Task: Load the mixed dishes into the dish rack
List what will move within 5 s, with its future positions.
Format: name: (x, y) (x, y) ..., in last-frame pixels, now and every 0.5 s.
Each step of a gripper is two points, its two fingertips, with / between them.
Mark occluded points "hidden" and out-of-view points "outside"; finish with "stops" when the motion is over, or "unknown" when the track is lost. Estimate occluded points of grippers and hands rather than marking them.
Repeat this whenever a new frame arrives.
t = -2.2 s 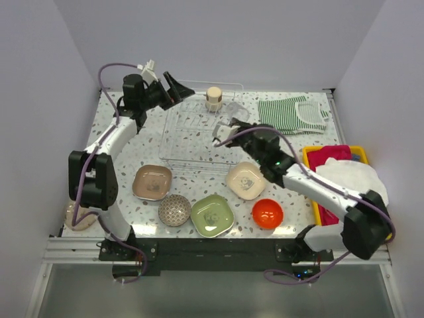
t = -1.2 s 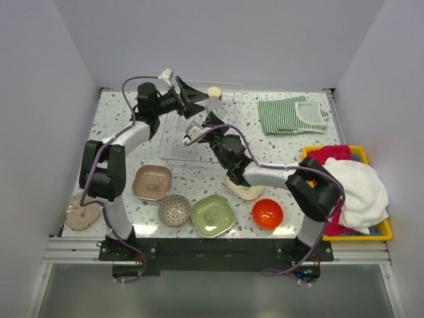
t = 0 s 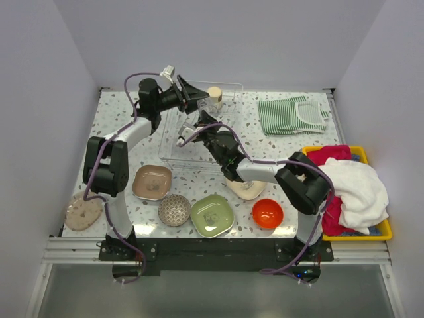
clear drinking glass: (207, 105) (209, 104) (201, 82) (197, 91) (196, 92) (197, 95) hidden hidden (197, 97) stops
robot's left gripper: (206, 103)/(209, 95) (209, 99)/(211, 94) (198, 73)/(204, 74) (190, 81)/(200, 86) (191, 75)/(201, 80) (195, 81)/(204, 86) (192, 84)/(202, 89) (189, 85)/(203, 91) (154, 64)/(175, 72) (125, 114)/(144, 125) (121, 138)/(141, 143)
robot's right gripper: (201, 111)/(201, 111) (200, 123)/(208, 108) (224, 139)/(233, 118) (244, 137)/(261, 120) (249, 139)/(266, 122) (252, 140)/(269, 124) (254, 143)/(270, 126) (254, 144)/(271, 127) (253, 143)/(270, 126) (243, 159)/(256, 137) (216, 195)/(214, 173)

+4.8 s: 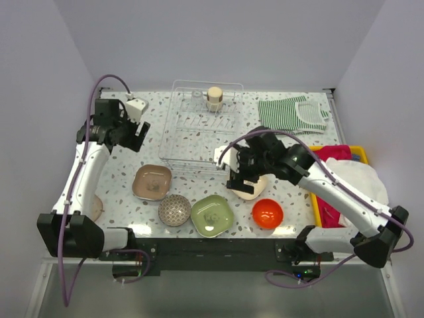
brown patterned bowl: (174, 210) hidden hidden hidden (185, 152) (192, 142) (198, 138) (200, 138) (212, 142) (228, 147) (232, 148)
white wire dish rack: (202, 127) (202, 127) (202, 127) (202, 127) (202, 127) (202, 127) (209, 126) stops
robot's left gripper: (123, 134)/(142, 143) (117, 137)/(137, 140) (109, 133)/(130, 135) (107, 132)/(128, 134) (118, 126)/(127, 127) (151, 156)/(151, 156) (167, 153)/(167, 153) (163, 156)/(168, 158) (162, 158)/(167, 160) (161, 154)/(167, 157) (151, 148)/(159, 152)
robot's right gripper: (233, 187)/(234, 163) (189, 211)/(184, 194) (179, 231)/(173, 215) (178, 224)/(178, 223) (185, 193)/(185, 192) (189, 140)/(189, 140) (198, 130)/(199, 130) (198, 128)/(198, 128) (210, 130)/(217, 136) (235, 130)/(246, 131) (274, 196)/(277, 180)

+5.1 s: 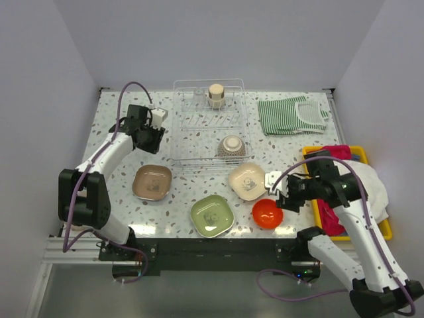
orange bowl: (268, 213) (268, 213) (268, 213) (267, 213) (264, 211) (227, 172) (193, 138) (190, 134) (188, 137) (198, 136) (208, 137)
robot's left gripper: (150, 146)/(158, 150) (147, 145)/(155, 149) (144, 145)/(152, 149) (140, 147)/(149, 151) (140, 146)/(149, 150) (142, 133)/(151, 136) (140, 122)/(150, 126) (145, 126)/(155, 129) (147, 129)/(156, 133) (148, 130)/(157, 133) (150, 128)/(159, 131)
robot's right gripper: (276, 205)/(276, 189) (267, 229)/(262, 216) (262, 229)/(259, 215) (263, 233)/(261, 221) (266, 226)/(266, 225) (229, 190)/(229, 189) (182, 132)/(182, 132) (186, 130)/(186, 130) (183, 137)/(183, 137) (194, 139)/(198, 141) (203, 137)/(204, 138)

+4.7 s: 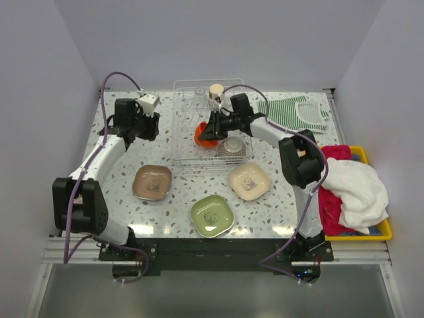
orange bowl: (205, 135) (210, 138) (197, 134) (187, 136) (190, 141) (200, 144) (206, 145) stops
robot's left gripper: (149, 129)/(158, 132) (150, 128)/(159, 131) (151, 126)/(160, 130) (150, 127)/(159, 131) (149, 128)/(158, 131) (150, 127)/(159, 130) (143, 133)/(154, 138) (132, 156)/(143, 163) (111, 168)/(123, 174) (120, 165)/(131, 170) (172, 165)/(178, 176)
robot's right gripper: (200, 139)/(202, 140) (204, 137)/(205, 137) (194, 131)/(194, 131) (187, 134)/(187, 134) (189, 138)/(190, 139) (211, 140)/(216, 141) (222, 131)/(228, 128) (231, 167)/(236, 156) (226, 204)/(224, 189) (228, 226)/(223, 212) (248, 161)/(258, 154)

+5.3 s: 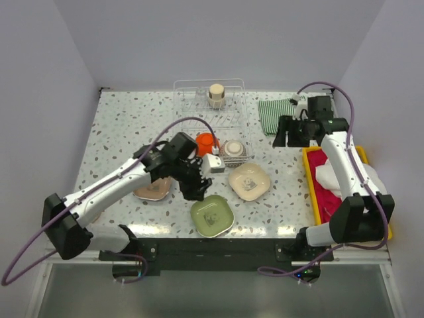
green square plate: (212, 216) (212, 216) (212, 216) (216, 213) (263, 145) (235, 102) (246, 95) (241, 97) (236, 101) stops
robot's left gripper: (200, 188)/(203, 199) (219, 224)/(223, 236) (216, 226)/(222, 236) (223, 231)/(223, 231) (260, 164)/(260, 164) (237, 107)/(238, 108) (247, 91)/(247, 91) (237, 91)/(237, 91) (233, 97)/(233, 96) stops
robot's right gripper: (273, 145)/(287, 145) (281, 140)/(297, 141) (284, 150)/(300, 151) (284, 152)/(300, 152) (286, 144)/(303, 142) (287, 129)/(304, 128) (287, 129)/(304, 128) (291, 134)/(307, 132) (286, 134)/(303, 130) (276, 137)/(291, 130) (268, 139)/(282, 131)

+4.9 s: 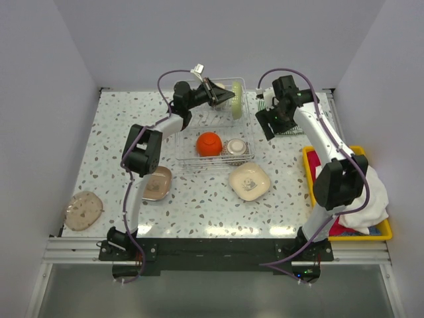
robot's left gripper: (234, 94)/(234, 94) (232, 96)/(234, 93) (232, 101)/(238, 90) (214, 98)/(227, 88) (155, 123)/(171, 131) (200, 153)/(197, 177) (247, 174)/(236, 186) (247, 191)/(240, 197) (246, 192)/(239, 199) (241, 194)/(237, 198) (247, 197)/(246, 198)
robot's right gripper: (268, 139)/(283, 131) (263, 138)/(277, 129) (263, 138)/(278, 129) (263, 138)/(278, 130) (262, 136)/(276, 127) (279, 158)/(292, 151) (299, 146)/(315, 145) (302, 137)/(318, 136) (301, 140)/(316, 139) (302, 143)/(317, 141) (303, 145)/(319, 142)

